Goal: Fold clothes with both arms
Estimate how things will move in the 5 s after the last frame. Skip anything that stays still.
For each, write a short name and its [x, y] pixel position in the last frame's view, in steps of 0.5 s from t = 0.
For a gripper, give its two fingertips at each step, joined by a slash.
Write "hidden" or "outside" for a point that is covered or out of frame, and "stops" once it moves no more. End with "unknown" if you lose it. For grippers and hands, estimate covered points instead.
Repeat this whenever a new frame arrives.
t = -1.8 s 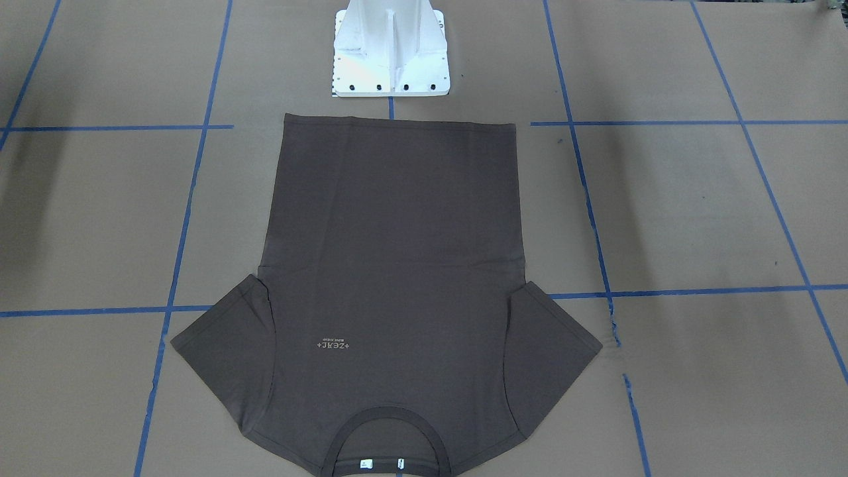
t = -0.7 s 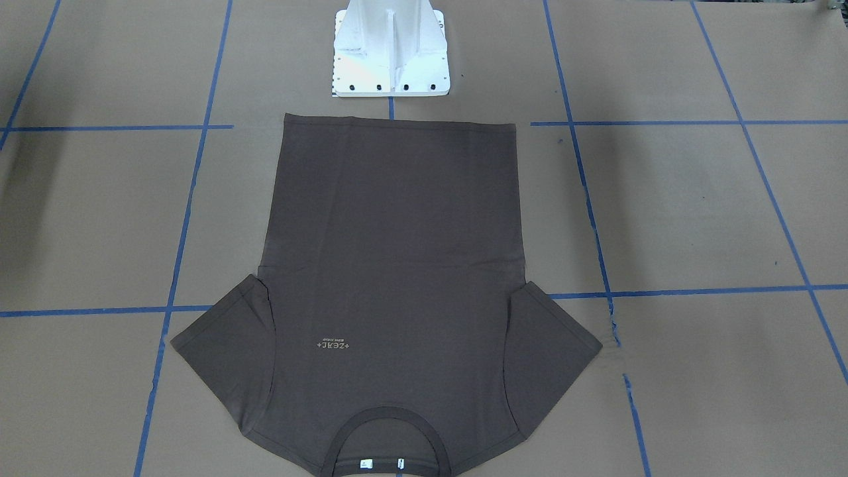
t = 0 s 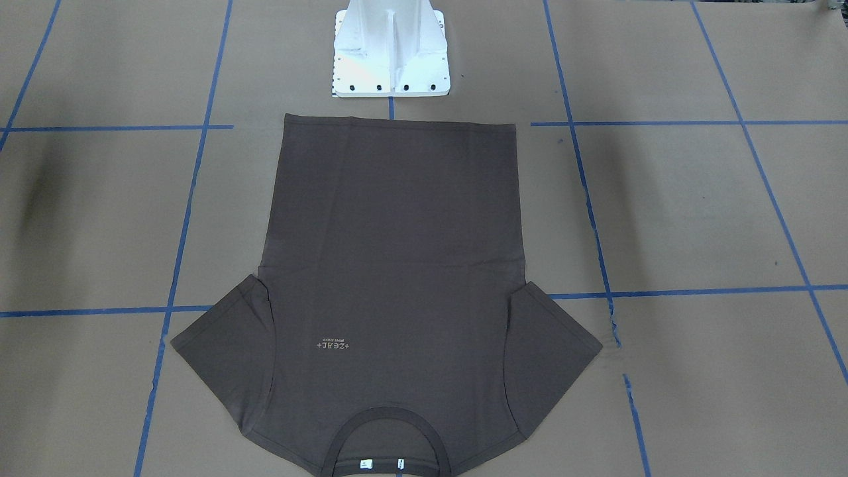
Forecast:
robot's right gripper: outside [86, 312]/[24, 325] [167, 349]/[118, 355] [197, 352]/[161, 354] [204, 348]/[170, 351] [203, 347]/[174, 349] [202, 347]/[173, 348] [196, 348]/[187, 349] [214, 354]/[213, 354] [289, 350]/[287, 350] [314, 349]/[311, 349]

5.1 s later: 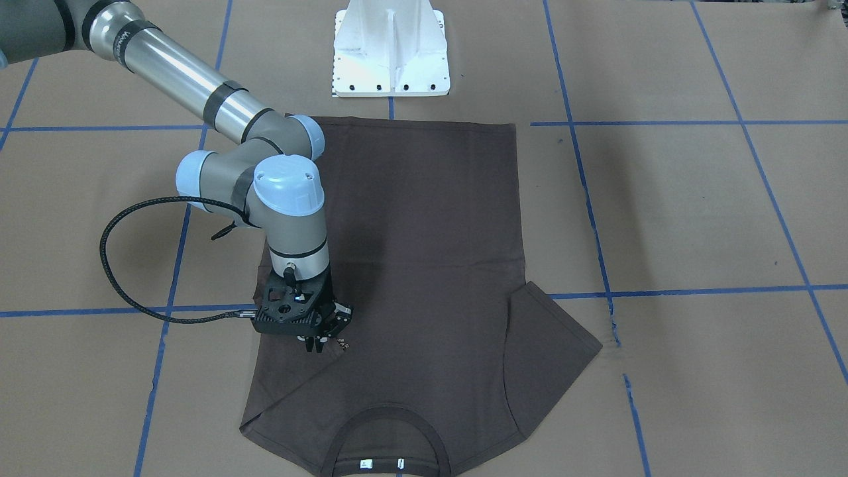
robot's left gripper: outside outside outside/[813, 235] [745, 301]/[697, 288] [644, 344]/[615, 343] [610, 349]/[584, 349] [606, 349]/[582, 349] [603, 349]/[584, 349] [589, 351]/[588, 351] [534, 342]/[533, 342] [477, 330]/[476, 330]
robot's right gripper: [318, 348]/[313, 348] [327, 351]/[287, 353] [212, 342]/[152, 354] [100, 331]/[37, 350] [79, 323]/[15, 343] stops

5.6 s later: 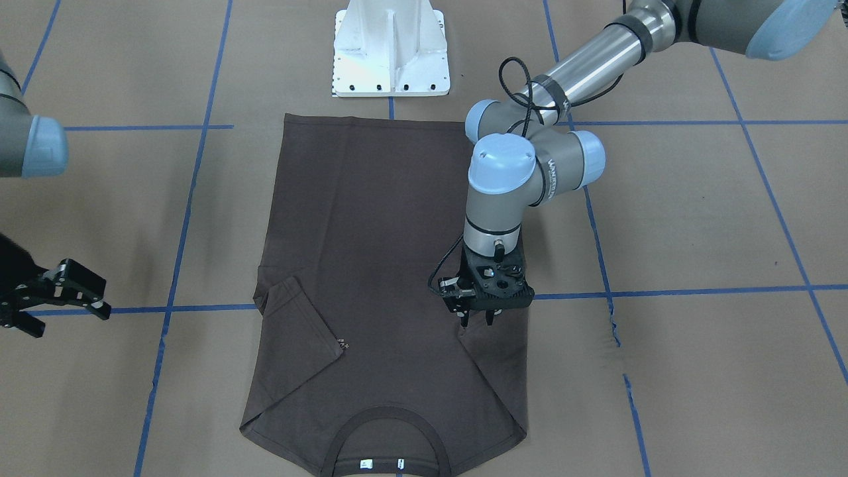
robot's left gripper: [485, 323]/[468, 324] [523, 272]/[474, 268] [532, 215]/[485, 206] [535, 159]/[494, 151] [516, 131]/[492, 130] [517, 132]/[497, 132] [518, 134]/[500, 134] [511, 134]/[504, 134] [505, 132]/[504, 132] [499, 130]/[498, 130] [496, 128]/[495, 128]
robot's right gripper: [107, 315]/[46, 331] [204, 240]/[153, 249] [271, 153]/[228, 158] [286, 117]/[247, 120] [290, 110]/[250, 113] [291, 109]/[251, 113] [291, 109]/[251, 113] [291, 109]/[252, 113] [294, 107]/[254, 111] [293, 113]/[261, 111] [300, 121]/[273, 119]

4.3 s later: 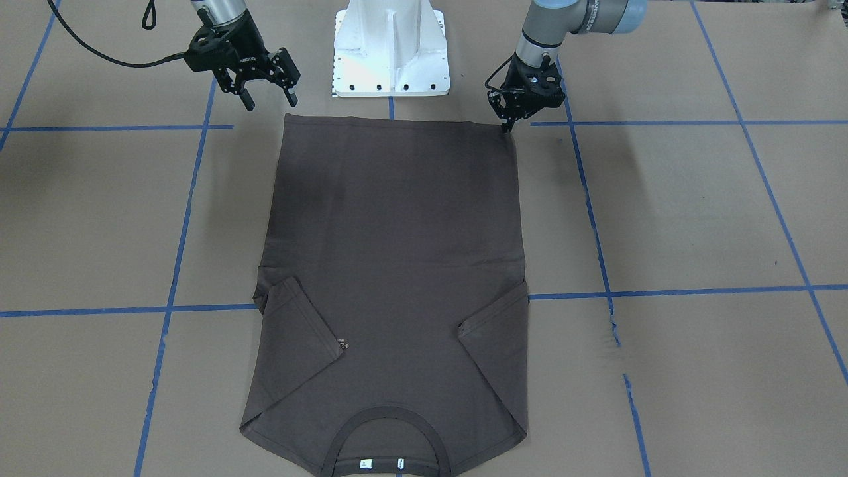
dark brown T-shirt: [392, 294] [392, 294] [392, 294] [392, 294] [392, 294] [392, 294] [392, 275] [391, 255] [392, 258] [393, 262] [395, 269]
robot's left gripper: [503, 131]/[502, 131] [497, 129]/[497, 129] [495, 127]/[494, 127] [495, 127]/[494, 127] [495, 127]/[495, 127] [496, 127]/[495, 127] [493, 122]/[492, 121] [492, 54]/[491, 54] [495, 46]/[494, 46] [528, 123]/[527, 123] [550, 209]/[548, 209]
robot's right gripper: [296, 107]/[259, 109] [297, 119]/[268, 116] [300, 122]/[275, 120] [298, 121]/[278, 120] [296, 123]/[279, 121] [291, 122]/[288, 122] [289, 117]/[288, 117] [265, 59]/[264, 59] [247, 54]/[246, 54] [229, 129]/[228, 129] [239, 207]/[238, 207]

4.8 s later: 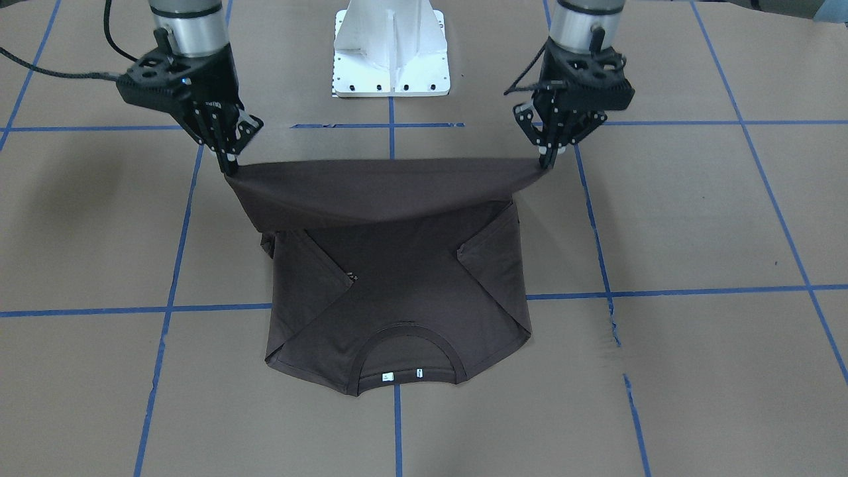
dark brown T-shirt: [394, 264] [397, 277] [400, 290] [400, 290] [400, 290] [400, 290] [400, 290] [400, 290] [400, 291] [400, 291] [442, 304]
robot's left gripper: [546, 170]/[545, 170] [552, 271]/[551, 271] [551, 324]/[550, 324] [546, 329]/[545, 329] [560, 302]/[522, 299] [545, 234]/[502, 225] [530, 213]/[502, 210] [519, 210]/[507, 209] [516, 210]/[508, 209] [518, 213]/[517, 213] [574, 258]/[573, 257]
robot's right gripper: [232, 174]/[231, 174] [249, 274]/[248, 273] [256, 340]/[255, 339] [259, 342]/[256, 342] [278, 330]/[242, 325] [281, 310]/[228, 307] stops

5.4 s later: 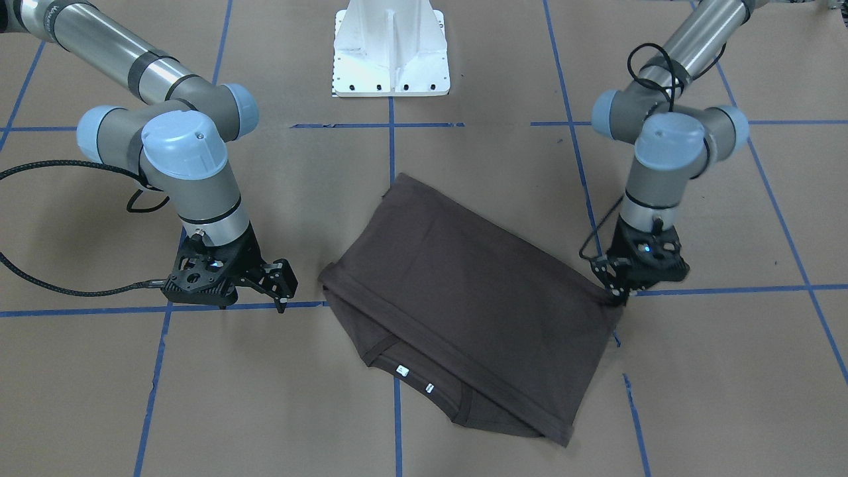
dark brown T-shirt: [474, 313] [488, 329] [501, 346] [507, 354] [507, 354] [507, 354] [507, 354] [507, 354] [502, 350] [482, 334] [425, 291]
robot's left gripper: [629, 322]/[627, 322] [642, 410]/[641, 410] [669, 426]/[640, 425] [689, 404]/[631, 397] [687, 403]/[629, 395] [686, 402]/[628, 394] stops
robot's right gripper: [281, 309]/[229, 305] [284, 308]/[231, 305] [297, 307]/[244, 304] [350, 329]/[301, 323] [391, 334]/[359, 330] [393, 325]/[374, 322] [392, 320]/[373, 318] [387, 317]/[382, 316] [388, 307]/[388, 307] [360, 243]/[360, 243] [318, 190]/[318, 190]

